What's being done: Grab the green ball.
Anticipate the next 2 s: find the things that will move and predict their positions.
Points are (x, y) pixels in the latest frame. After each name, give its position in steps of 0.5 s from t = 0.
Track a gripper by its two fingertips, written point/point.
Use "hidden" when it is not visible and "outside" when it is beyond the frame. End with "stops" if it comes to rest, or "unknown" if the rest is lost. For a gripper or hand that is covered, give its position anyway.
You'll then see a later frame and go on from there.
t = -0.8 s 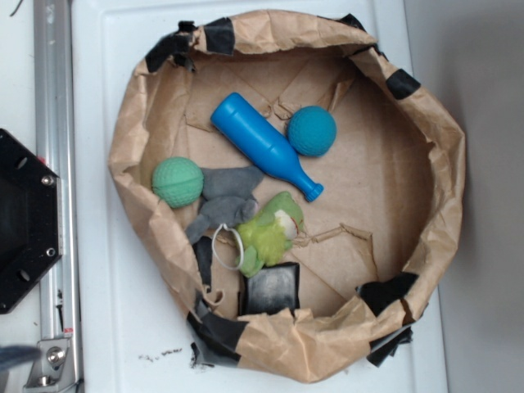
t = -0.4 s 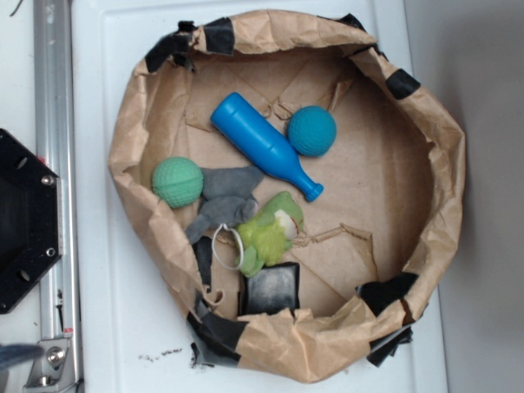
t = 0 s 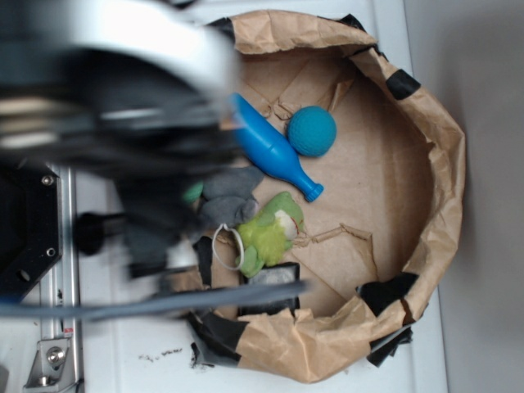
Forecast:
robot's right gripper: (154, 133)/(159, 243) (254, 140)/(247, 220) (212, 163)/(193, 234) (229, 166)/(211, 232) (217, 178)/(204, 228)

